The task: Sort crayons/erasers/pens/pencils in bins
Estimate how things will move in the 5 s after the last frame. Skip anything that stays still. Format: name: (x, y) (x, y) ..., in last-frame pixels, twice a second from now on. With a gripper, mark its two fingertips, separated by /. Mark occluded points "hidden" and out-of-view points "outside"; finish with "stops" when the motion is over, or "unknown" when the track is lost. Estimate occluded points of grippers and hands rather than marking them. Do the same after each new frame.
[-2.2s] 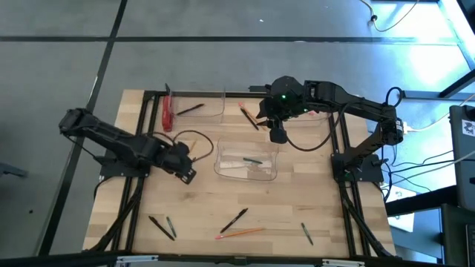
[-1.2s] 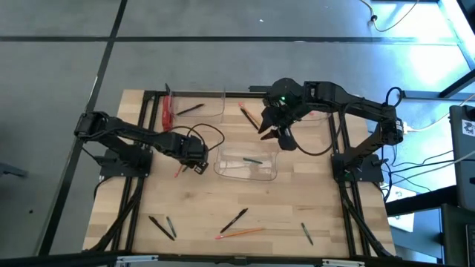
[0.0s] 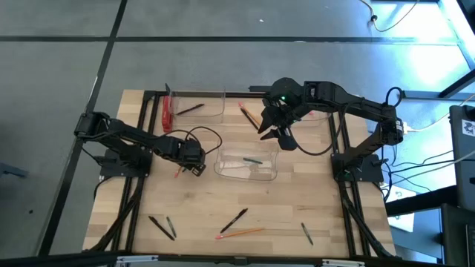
gray-green crayon: (188, 165) (187, 165) (186, 165) (195, 156) (204, 150) (219, 153) (234, 156) (239, 163) (241, 170) (241, 177) (241, 178)
robot's left gripper: (191, 161)/(193, 162) (190, 162)/(192, 164) (191, 162)/(191, 163) (198, 159)/(198, 159) (212, 148)/(212, 148) (235, 155)/(236, 155) (238, 159)/(238, 159) (240, 157)/(241, 160) (239, 147)/(240, 150) (205, 143)/(207, 146) (170, 157)/(172, 159)
robot's right gripper: (260, 140)/(258, 134) (260, 140)/(258, 134) (260, 140)/(258, 134) (261, 140)/(259, 134) (261, 140)/(259, 134) (261, 140)/(259, 134) (261, 140)/(259, 134) (261, 140)/(259, 134) (262, 140)/(260, 135) (261, 147)/(258, 141) (244, 165)/(242, 158)

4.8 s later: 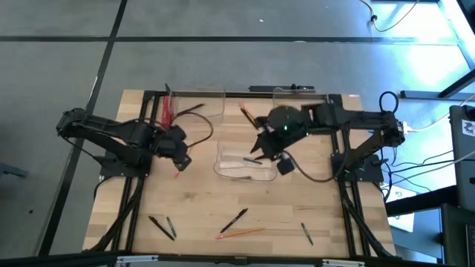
black pen: (234, 221) (234, 221) (234, 221) (234, 221) (234, 221) (234, 221) (234, 221) (234, 221) (234, 221) (230, 218) (226, 214)
robot's left gripper: (180, 148)/(182, 151) (167, 169)/(170, 171) (174, 173)/(176, 175) stops
robot's right gripper: (253, 160)/(250, 154) (239, 171)/(238, 164) (249, 177)/(247, 170) (247, 192)/(244, 187) (244, 204)/(240, 199) (246, 212)/(242, 208) (245, 217)/(241, 213) (243, 216)/(240, 212) (243, 216)/(240, 212) (241, 215)/(241, 214) (235, 210)/(235, 210)

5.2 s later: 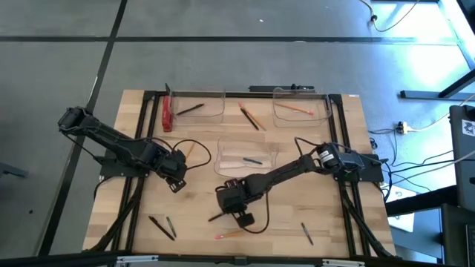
gray-green crayon: (240, 178) (240, 169) (240, 162) hidden (240, 166) stops
clear plastic bin: (246, 159) (247, 153) (248, 148) stops
robot's left gripper: (175, 175)/(177, 178) (175, 176)/(177, 178) (175, 178)/(176, 180) (188, 181)/(189, 184) (194, 181)/(194, 185) (194, 182)/(194, 185) (203, 187)/(203, 188) (206, 186)/(206, 188) (206, 188)/(207, 192) (209, 200)/(210, 205) (211, 206)/(212, 211)
robot's right gripper: (232, 207)/(232, 207) (226, 194)/(226, 194) (225, 198)/(225, 198) (226, 189)/(225, 189) (242, 165)/(242, 165) (257, 155)/(257, 155) (260, 157)/(260, 156) stops

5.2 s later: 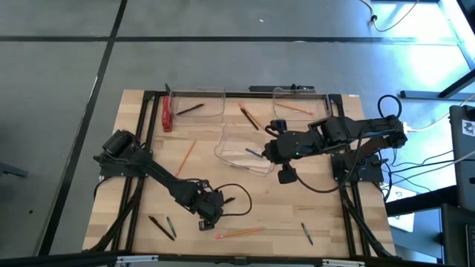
black pen: (220, 205) (219, 205) (219, 205) (219, 205) (219, 205) (218, 199) (214, 186) (211, 172) (207, 144) (196, 104) (198, 95)
robot's left gripper: (212, 205)/(212, 210) (212, 204)/(213, 209) (212, 202)/(213, 207) (212, 202)/(213, 207) (213, 204)/(213, 205) (212, 205)/(213, 205) (211, 204)/(211, 205) (206, 185)/(206, 185) (201, 148)/(202, 148) (192, 108)/(192, 108) (195, 97)/(195, 97)
robot's right gripper: (262, 155)/(262, 155) (262, 155)/(262, 155) (262, 155)/(262, 155) (262, 155)/(262, 155) (262, 155)/(262, 155) (262, 155)/(262, 155) (262, 155)/(262, 155) (263, 156)/(263, 156) (263, 156)/(263, 156) (262, 156)/(262, 155) (255, 143)/(255, 143)

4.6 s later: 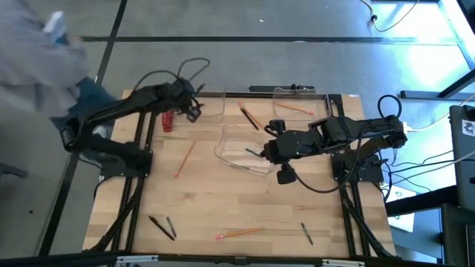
black pen: (194, 96) (199, 94) (203, 104) (204, 109) stops
robot's left gripper: (190, 102)/(190, 102) (196, 99)/(196, 100) (198, 109)/(198, 109) (200, 110)/(201, 111) (199, 109)/(201, 112) (190, 125)/(193, 127) (184, 162)/(188, 164) (182, 172)/(185, 174) (175, 183)/(179, 185) (176, 183)/(179, 185) (184, 186)/(186, 190)
robot's right gripper: (261, 155)/(260, 155) (256, 138)/(256, 138) (256, 131)/(256, 130) (256, 129)/(256, 129) (256, 129)/(256, 129) (258, 134)/(258, 134) (261, 139)/(261, 139) (267, 160)/(267, 160) (287, 182)/(287, 182) (299, 217)/(300, 217) (298, 224)/(302, 221)

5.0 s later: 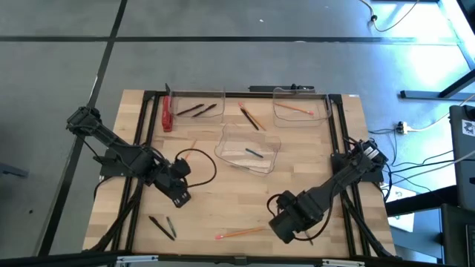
green crayon: (307, 234) (307, 234) (307, 234) (307, 234) (307, 234) (307, 234) (307, 234) (307, 234) (307, 234) (304, 233) (297, 226)
robot's left gripper: (184, 186)/(186, 190) (196, 181)/(196, 186) (195, 181)/(196, 186) (197, 179)/(197, 183) stops
robot's right gripper: (298, 224)/(302, 221) (297, 225)/(303, 219) (299, 235)/(304, 230) (302, 235)/(306, 231) (304, 233)/(308, 228) (304, 235)/(305, 233) (302, 235)/(304, 232) (302, 234)/(303, 231) (303, 233)/(303, 232) (300, 230)/(301, 229) (292, 222)/(292, 221)

